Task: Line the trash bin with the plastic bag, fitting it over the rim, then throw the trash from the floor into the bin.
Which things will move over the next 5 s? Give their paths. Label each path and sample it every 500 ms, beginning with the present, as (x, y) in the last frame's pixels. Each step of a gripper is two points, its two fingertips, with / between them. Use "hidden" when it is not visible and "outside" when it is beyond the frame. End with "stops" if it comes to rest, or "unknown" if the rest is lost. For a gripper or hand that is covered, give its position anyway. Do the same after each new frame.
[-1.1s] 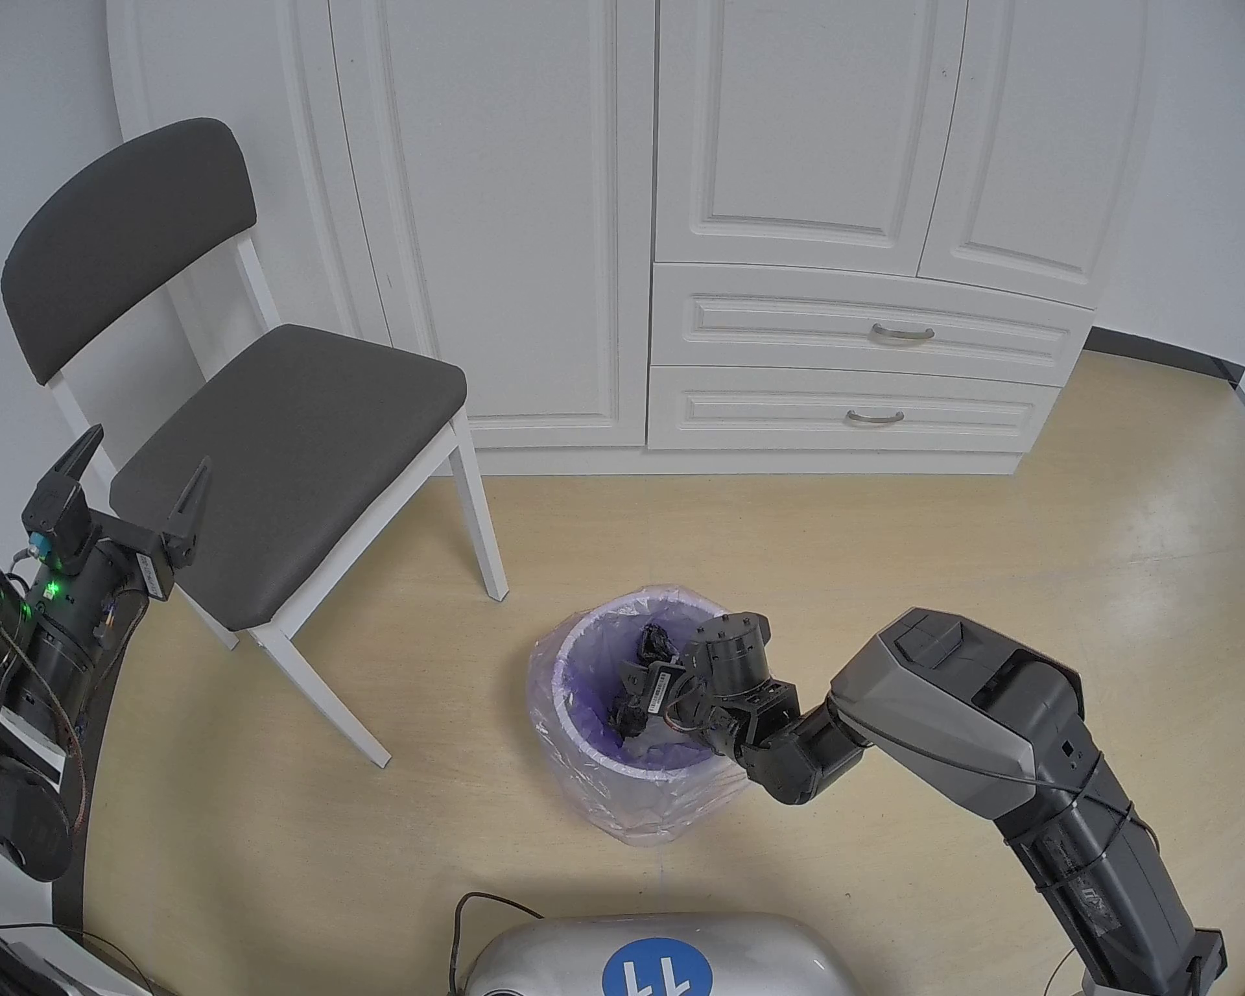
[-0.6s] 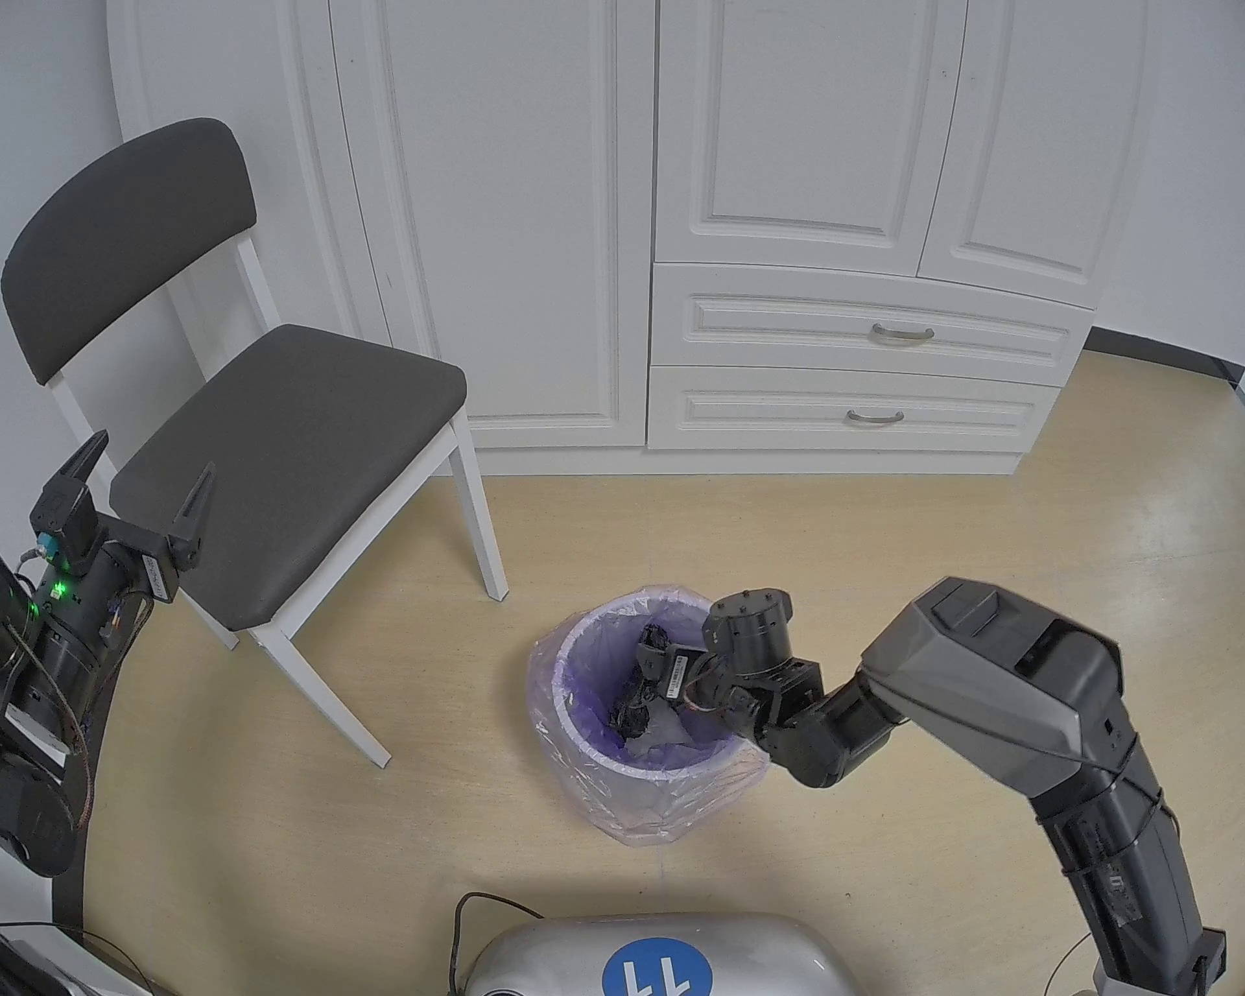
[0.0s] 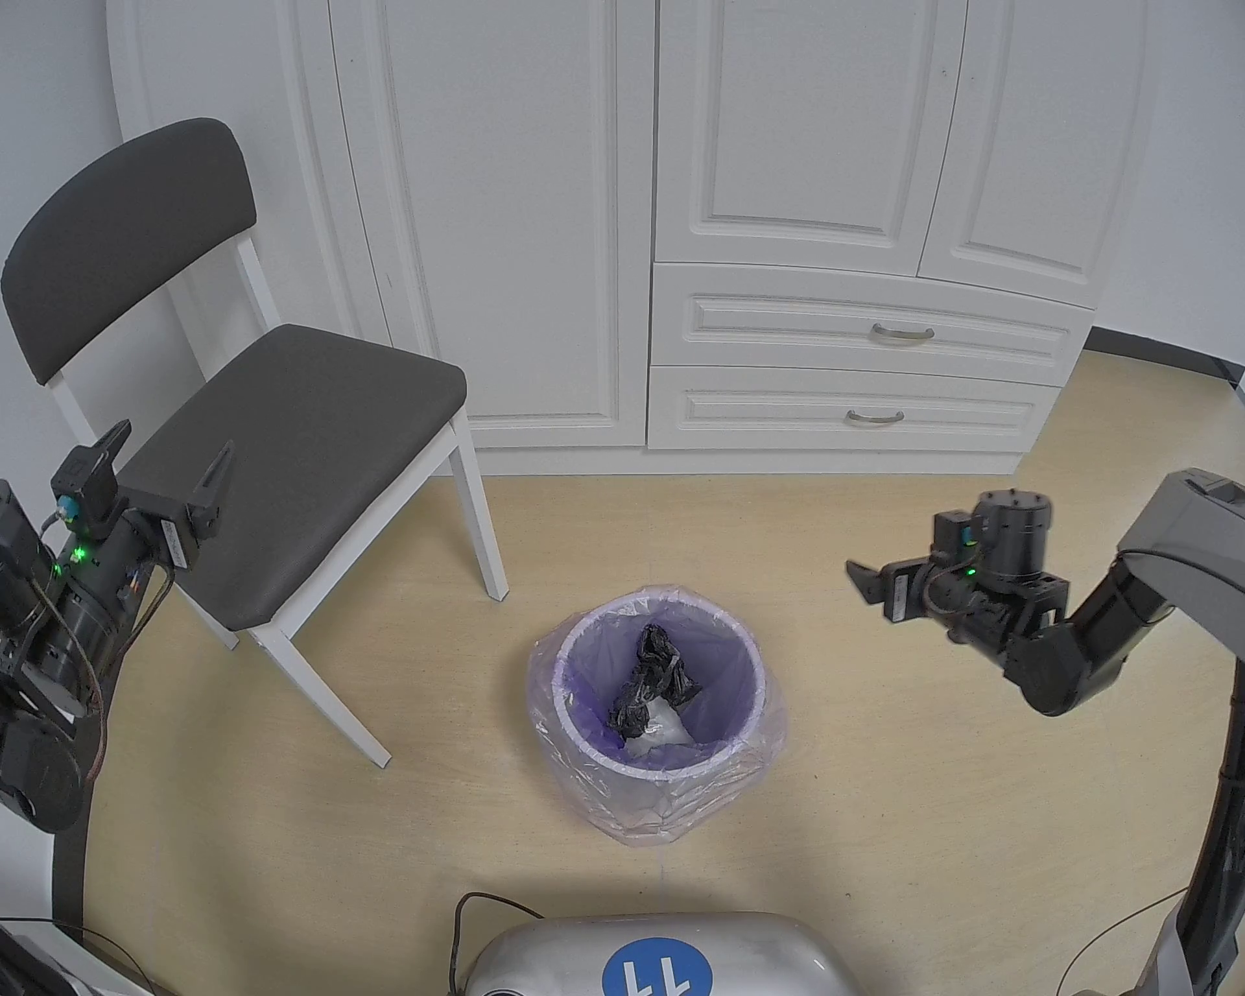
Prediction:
robot's left gripper: (128, 429)/(227, 448) (146, 406)/(234, 387) (103, 287)/(188, 247) (69, 193)/(154, 144) (6, 112)/(85, 43) outside outside outside outside outside outside
robot's right gripper: (854, 565)/(933, 550) (994, 516)/(1066, 512) (1039, 410)/(1111, 419) (1125, 228)/(1195, 255) (1207, 74)/outside outside stops

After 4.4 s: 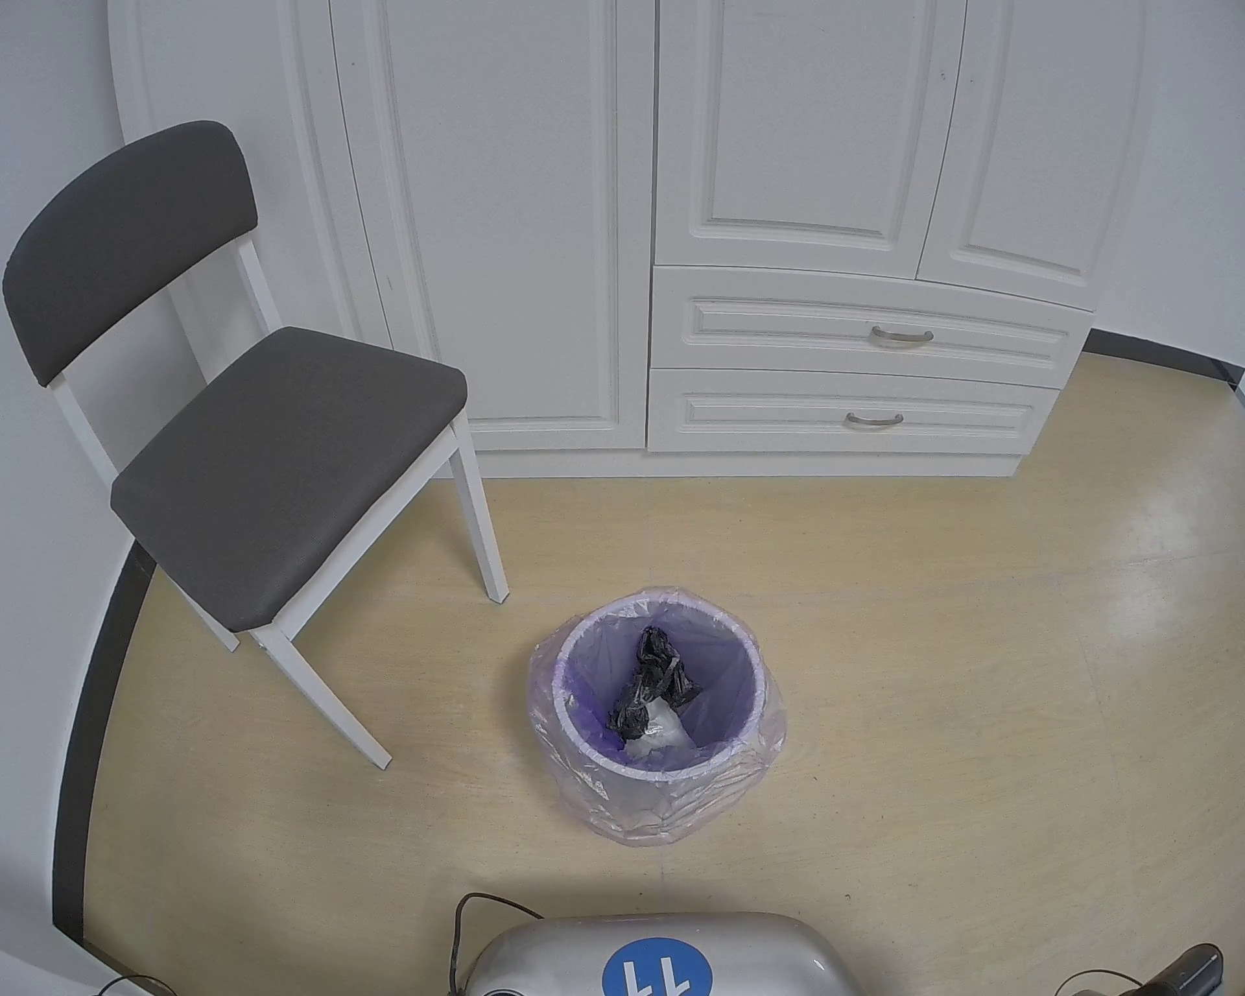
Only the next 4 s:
robot's left gripper: outside outside (5, 797)/(90, 837) (11, 821)/(90, 841) (48, 834)/(139, 878) (63, 844)/(155, 893) (58, 839)/(151, 888) stops
robot's right gripper: outside outside outside outside (1238, 768)/outside (1181, 824)/(1242, 792) (1153, 853)/(1221, 806) stops

